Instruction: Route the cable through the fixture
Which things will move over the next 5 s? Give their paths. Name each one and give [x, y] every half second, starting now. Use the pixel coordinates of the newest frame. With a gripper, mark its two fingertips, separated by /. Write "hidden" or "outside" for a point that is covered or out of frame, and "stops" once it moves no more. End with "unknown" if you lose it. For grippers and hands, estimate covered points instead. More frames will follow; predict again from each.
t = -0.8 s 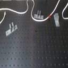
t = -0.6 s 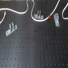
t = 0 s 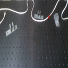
robot gripper: [65, 1]/[66, 0] [62, 5]/[62, 4] [61, 8]/[61, 7] [60, 11]/[60, 10] [57, 13]/[58, 12] [55, 15]/[55, 14] [54, 16]/[54, 15] [53, 16]/[53, 15] [54, 17]/[55, 15] [54, 17]/[55, 16] [54, 18]/[55, 17]

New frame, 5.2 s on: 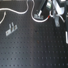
robot gripper: [54, 18]/[55, 17] [54, 20]/[54, 18] [54, 20]/[55, 19] [54, 21]/[54, 20] [53, 21]/[54, 20] [52, 21]/[53, 20] [51, 21]/[52, 19] [50, 20]/[51, 18] [48, 18]/[49, 16] [48, 18]/[49, 17] [49, 18]/[49, 17]

